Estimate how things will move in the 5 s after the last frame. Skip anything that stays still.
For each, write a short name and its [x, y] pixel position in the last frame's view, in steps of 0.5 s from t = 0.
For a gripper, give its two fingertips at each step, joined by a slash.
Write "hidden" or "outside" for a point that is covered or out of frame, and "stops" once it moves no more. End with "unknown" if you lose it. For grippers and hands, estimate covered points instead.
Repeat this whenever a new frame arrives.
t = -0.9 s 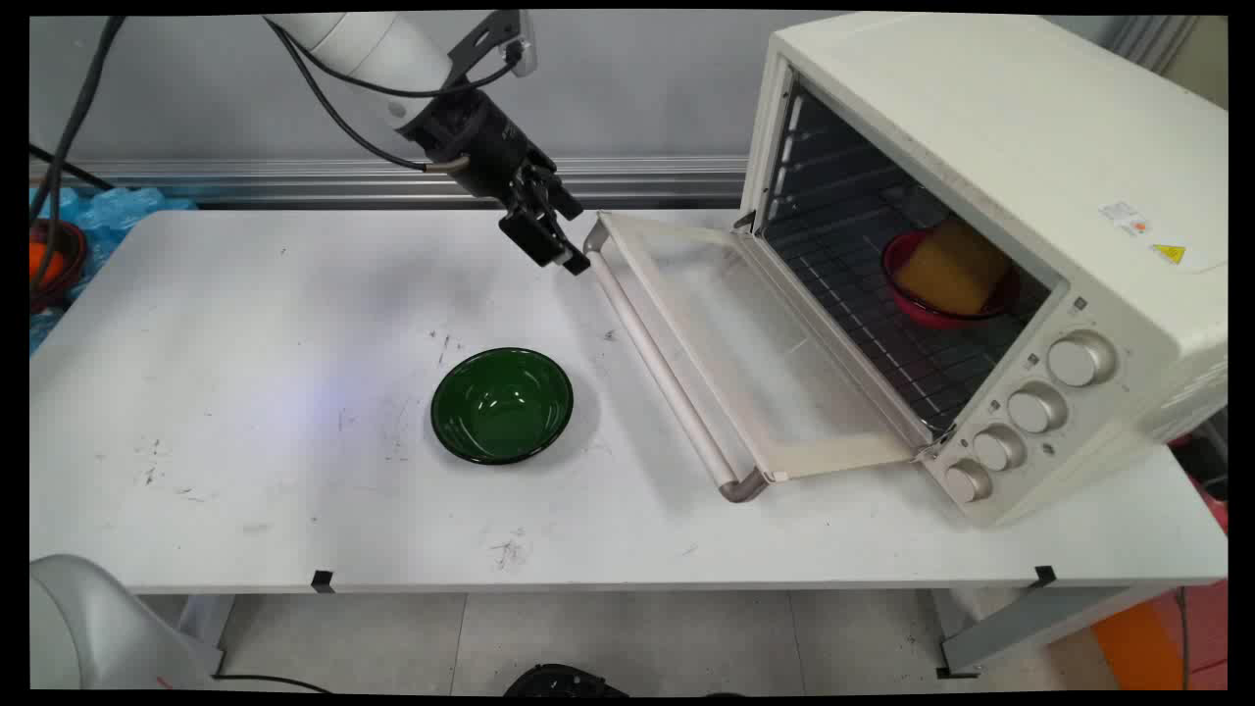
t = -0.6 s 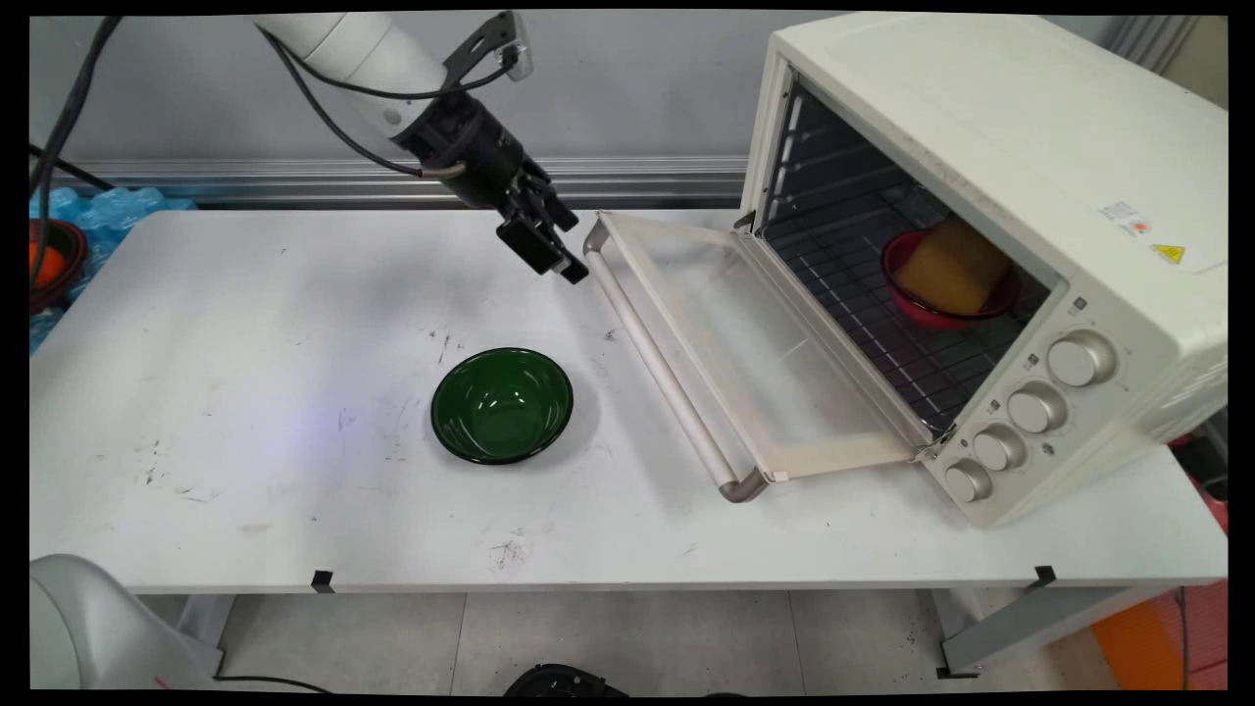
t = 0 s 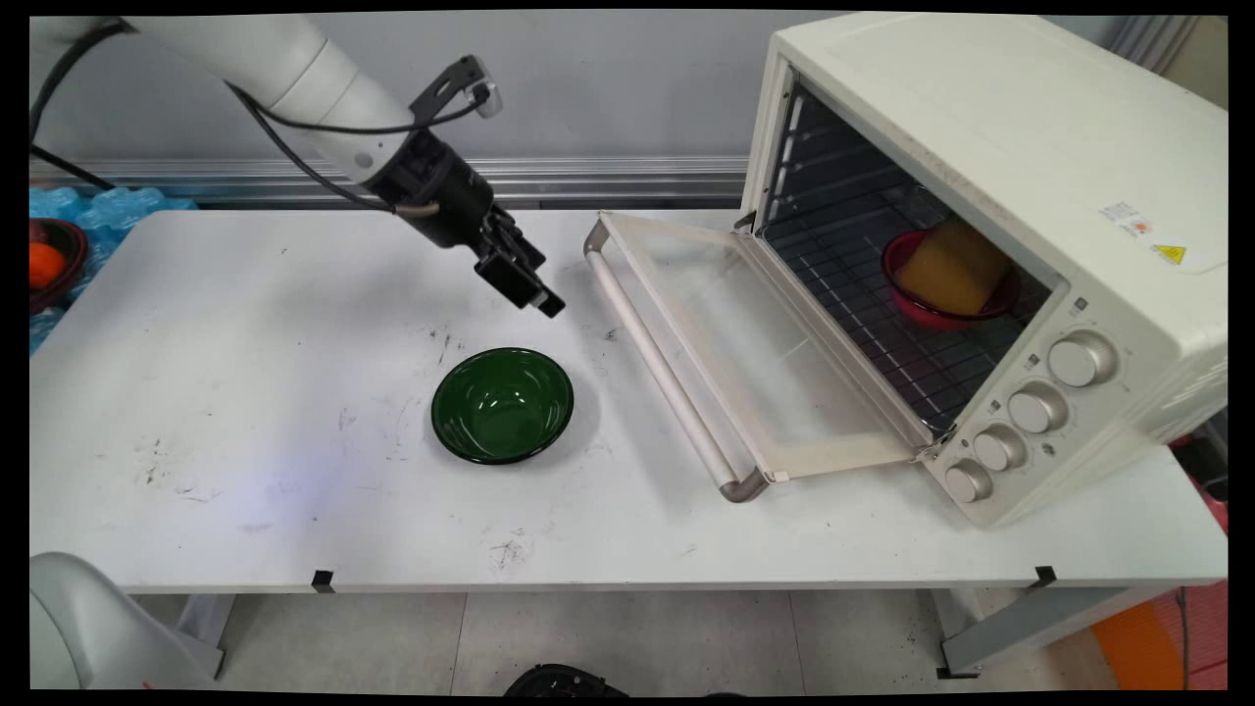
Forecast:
glass oven door with handle: [741, 347] [741, 347] [741, 347] [741, 347] [741, 347] [741, 347] [743, 345] [752, 335] [765, 320] [787, 301] [809, 282]
black robot gripper: [557, 310]/[541, 261] [570, 349]/[552, 298] [590, 380]/[573, 329] [608, 382]/[589, 347] [627, 384]/[607, 358] [644, 379]/[626, 353] [650, 373]/[634, 348] [663, 352]/[646, 328] [680, 327]/[663, 304] [709, 297]/[691, 275] [738, 267]/[720, 245]

